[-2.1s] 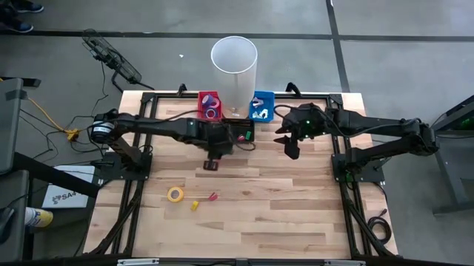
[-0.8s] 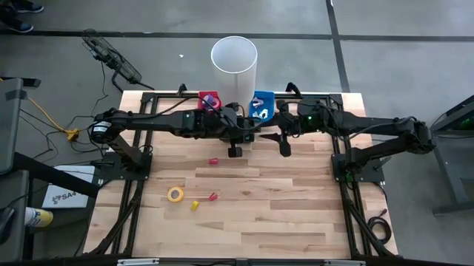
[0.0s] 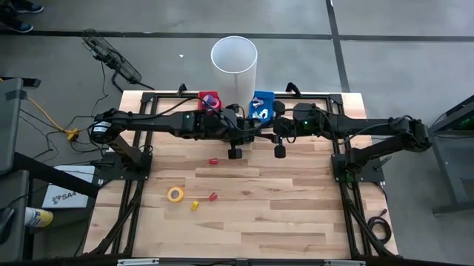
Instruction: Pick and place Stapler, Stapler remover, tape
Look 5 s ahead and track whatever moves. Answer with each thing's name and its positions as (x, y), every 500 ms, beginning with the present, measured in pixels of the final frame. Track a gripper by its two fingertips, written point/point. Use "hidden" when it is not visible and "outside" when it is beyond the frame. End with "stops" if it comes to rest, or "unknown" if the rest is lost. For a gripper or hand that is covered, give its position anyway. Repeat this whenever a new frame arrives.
black and white staple remover: (258, 129) (258, 129) (258, 130) (264, 124) (267, 116) (266, 109) (261, 109) stops
robot's left gripper: (251, 127)/(252, 132) (251, 127)/(252, 133) (250, 123)/(250, 135) (227, 114)/(228, 126) (206, 112)/(210, 123) (200, 121)/(204, 130) (200, 120)/(204, 129) (201, 114)/(206, 123) (201, 112)/(205, 120) (202, 122)/(205, 130) (205, 141)/(205, 149)
robot's right gripper: (254, 135)/(254, 131) (255, 135)/(254, 131) (255, 135)/(255, 131) (263, 128)/(264, 124) (269, 114)/(270, 111) (268, 104)/(270, 102) (265, 101)/(268, 100) (262, 107)/(265, 105) (262, 104)/(268, 100) (271, 98)/(276, 94) (278, 105)/(282, 100)

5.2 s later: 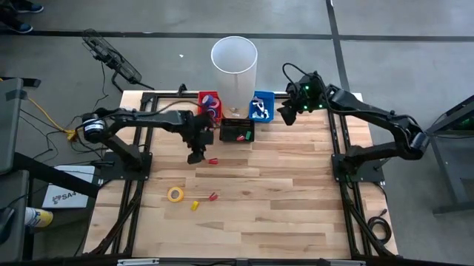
robot's left gripper: (205, 150)/(205, 158) (210, 153)/(209, 163) (213, 156)/(212, 165) (214, 154)/(213, 162) (213, 157)/(214, 159) (232, 136)/(232, 138) (230, 132)/(231, 134) (231, 131)/(232, 135) (231, 130)/(232, 135) (228, 129)/(229, 135) (215, 137)/(216, 143)
robot's right gripper: (277, 110)/(281, 104) (275, 118)/(279, 112) (275, 123)/(279, 117) (276, 122)/(279, 116) (282, 124)/(285, 117) (288, 117)/(292, 110) stops

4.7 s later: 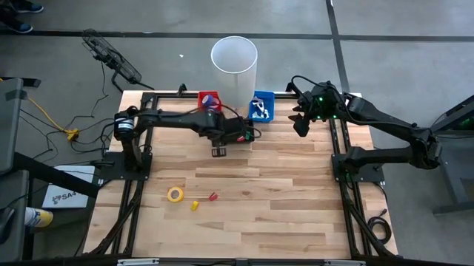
robot's left gripper: (221, 132)/(221, 138) (210, 144)/(212, 149) (208, 159)/(214, 170) (210, 175)/(217, 187) (208, 186)/(214, 198) (205, 190)/(212, 201) (208, 191)/(214, 200) (212, 194)/(214, 197) (212, 197)/(213, 198) (215, 191)/(216, 193) (225, 176)/(226, 178)

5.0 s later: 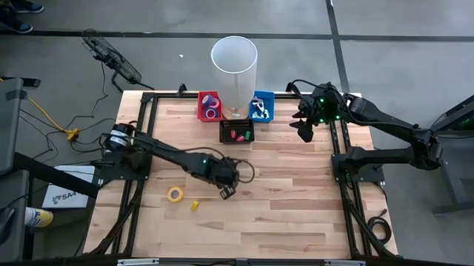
robot's left gripper: (225, 176)/(226, 178) (233, 151)/(235, 153) (232, 133)/(234, 134) (229, 127)/(232, 128) (228, 131)/(230, 131) (226, 133)/(229, 134) (225, 133)/(230, 134) (222, 131)/(231, 134) (205, 132)/(213, 137) (194, 151)/(201, 158) (182, 177)/(189, 184)

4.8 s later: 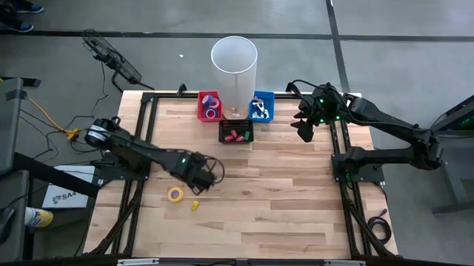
yellow tape roll: (176, 194) hidden hidden hidden hidden hidden hidden (199, 116) (200, 108) (205, 102) (208, 103)
robot's left gripper: (187, 168)/(193, 176) (173, 186)/(181, 192) (163, 191)/(173, 195) (166, 196)/(175, 197) (170, 196)/(174, 197) (182, 183)/(183, 183) (186, 161)/(188, 161) (193, 130)/(194, 129) (192, 107)/(194, 106) (198, 97)/(200, 98) (202, 99)/(203, 99)
robot's right gripper: (291, 125)/(294, 118) (291, 125)/(293, 118) (290, 125)/(293, 118) (290, 125)/(293, 118) (290, 125)/(293, 118) (290, 125)/(293, 118) (291, 125)/(294, 118) (290, 121)/(294, 114) (291, 119)/(295, 112) (292, 116)/(297, 110) (293, 113)/(299, 108)

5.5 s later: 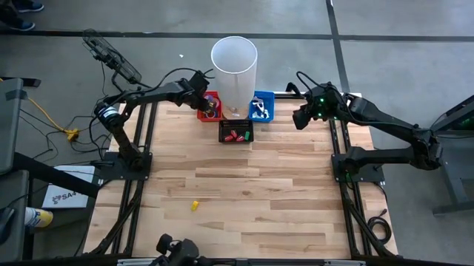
robot's left gripper: (202, 104)/(205, 105) (201, 105)/(207, 108) (200, 104)/(207, 108) (193, 99)/(201, 104) (185, 102)/(193, 108) (186, 121)/(194, 127) (182, 143)/(191, 148) (178, 168)/(188, 173) (182, 188)/(192, 192) (192, 203)/(201, 208) (192, 206)/(200, 210)
robot's right gripper: (293, 112)/(300, 108) (294, 111)/(301, 107) (294, 111)/(301, 107) (294, 111)/(301, 107) (294, 111)/(300, 107) (294, 113)/(300, 108) (296, 117)/(301, 111) (294, 120)/(298, 114) (294, 122)/(297, 115) stops

